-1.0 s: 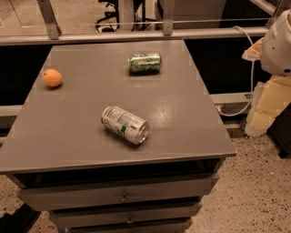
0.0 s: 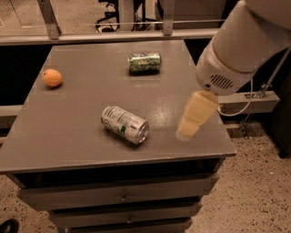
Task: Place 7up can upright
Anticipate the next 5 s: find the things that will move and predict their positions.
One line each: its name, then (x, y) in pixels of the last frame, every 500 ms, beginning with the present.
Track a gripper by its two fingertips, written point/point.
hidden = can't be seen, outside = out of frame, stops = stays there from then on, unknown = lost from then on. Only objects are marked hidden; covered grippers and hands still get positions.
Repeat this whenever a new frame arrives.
silver 7up can: (125, 125) (125, 125) (125, 125) (125, 125) (125, 125) (125, 124) (123, 120) (117, 106) (111, 95) (115, 95) (119, 94)
robot gripper with yellow fingers: (182, 137)/(200, 68) (140, 140)/(162, 74) (109, 142)/(134, 79) (99, 144)/(125, 90) (100, 144)/(126, 99) (110, 136)/(126, 111) (111, 130)/(124, 111) (104, 114)/(116, 97) (95, 100)/(107, 84) (102, 101)/(112, 81) (108, 101)/(118, 78)

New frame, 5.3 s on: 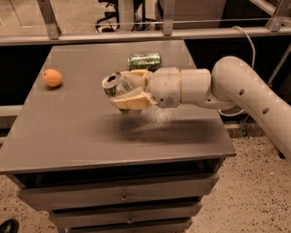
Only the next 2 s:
silver 7up can: (122, 94) (127, 97) (132, 100) (135, 100) (137, 100)
robot gripper with yellow fingers: (112, 101)/(121, 76) (117, 103)/(126, 79) (123, 104)/(130, 82) (130, 109)/(137, 82) (141, 122)/(148, 82)

